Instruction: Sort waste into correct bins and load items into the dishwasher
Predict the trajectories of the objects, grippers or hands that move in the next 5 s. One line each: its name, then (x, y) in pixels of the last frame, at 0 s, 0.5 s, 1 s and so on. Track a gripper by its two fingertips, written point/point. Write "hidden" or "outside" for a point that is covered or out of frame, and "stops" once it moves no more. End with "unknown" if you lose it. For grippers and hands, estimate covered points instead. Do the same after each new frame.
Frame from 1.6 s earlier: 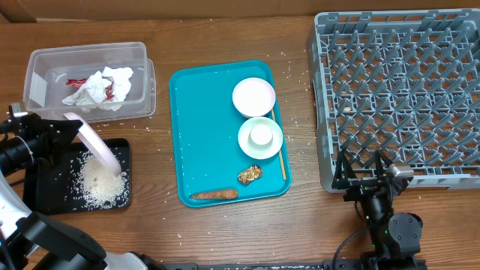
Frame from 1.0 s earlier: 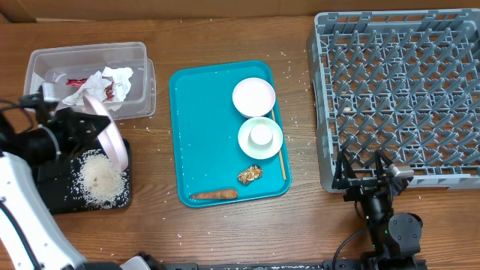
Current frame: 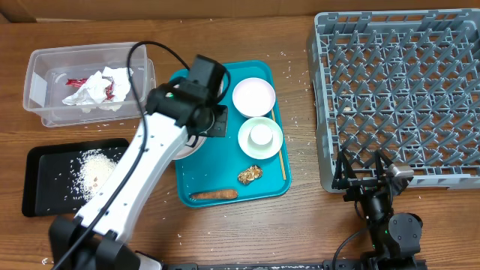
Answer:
large white plate: (187, 126) (192, 124) (197, 124) (199, 129) (200, 129) (202, 130) (204, 130) stops
robot's left gripper: (210, 123)/(210, 123) (221, 116)/(221, 116) (226, 126)/(227, 126) (226, 128)/(232, 129) (225, 130)/(225, 130) (225, 143)/(225, 143) (229, 143)/(229, 143) (223, 121)/(227, 122) (216, 124)/(252, 125) (243, 124)/(278, 131) (241, 120)/(277, 126)

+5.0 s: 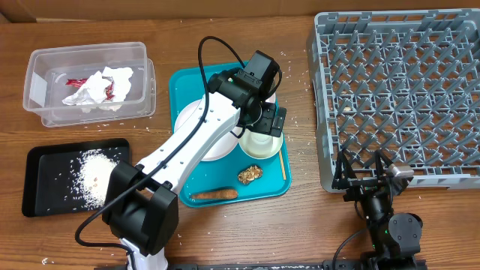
robot's left gripper: (241, 120)/(277, 126) (248, 120)/(284, 128) (239, 114)/(276, 120) (175, 83)/(215, 76) (114, 100)/(148, 77) (117, 100)/(150, 77) (117, 100)/(150, 77) (144, 112)/(176, 90) (192, 162)/(226, 155) (191, 189)/(221, 167) (210, 193)/(230, 166)

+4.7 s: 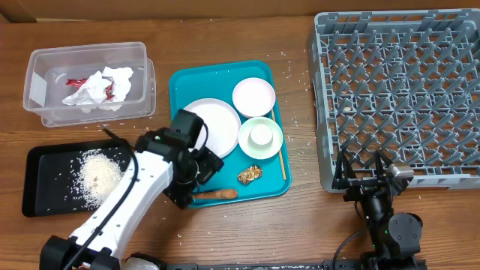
carrot: (215, 195) (215, 195) (215, 195) (215, 195) (216, 195) (217, 192) (209, 188) (168, 175) (142, 172) (125, 174) (109, 176)
robot's left gripper: (191, 198)/(216, 170) (215, 195)/(233, 169) (211, 200)/(225, 176) (210, 202)/(223, 180) (211, 201)/(223, 179) (215, 195)/(220, 185) (214, 194)/(218, 187) (172, 173)/(175, 165) (111, 177)/(111, 168) (100, 185)/(100, 164) (108, 173)/(109, 151)

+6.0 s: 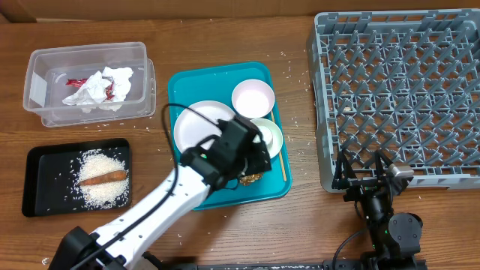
brown food scrap: (251, 176) hidden hidden hidden hidden hidden hidden (193, 158) (145, 148) (103, 157) (89, 167)
robot's left gripper: (241, 162)/(268, 156) (237, 166)/(268, 170) (231, 176)/(263, 187) (238, 174)/(261, 184) (238, 178)/(256, 186) (242, 180)/(251, 184) (236, 170)/(243, 173) (187, 155)/(192, 155) (143, 154)/(145, 153) (88, 162)/(90, 160) (80, 174)/(101, 141)

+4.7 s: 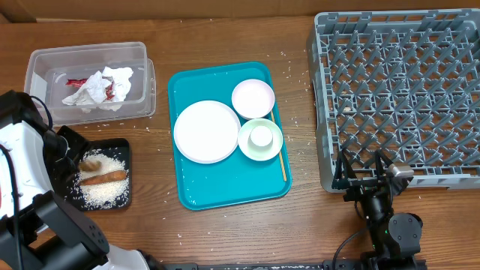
robot's left gripper: (76, 172)/(92, 151) (90, 168)/(111, 135) (152, 142)/(182, 124) (179, 126)/(215, 122) (159, 112)/(192, 98) (147, 107)/(180, 91) (138, 108)/(170, 90) stops
robot's right gripper: (341, 153)/(376, 151) (341, 153)/(376, 151) (341, 153)/(376, 151) (342, 152)/(378, 150) (350, 153)/(371, 142) (340, 140)/(364, 131) (271, 112)/(302, 105) (243, 127)/(276, 122) (243, 138)/(276, 132) (245, 144)/(276, 138) (249, 129)/(269, 126)

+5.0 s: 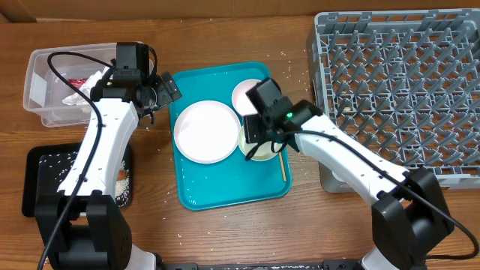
small white cup: hidden (261, 137) hidden hidden (304, 88) (392, 77) (419, 76) (407, 82) (397, 87) stops
robot's right gripper: (249, 129)/(269, 126) (251, 121)/(283, 117) (242, 138)/(273, 135) (251, 141)/(273, 140) (302, 74)/(327, 79) (432, 52)/(453, 69) (406, 63)/(432, 82) (393, 70)/(424, 91) (399, 75)/(401, 76) (401, 76)/(401, 76) (417, 73)/(417, 73)

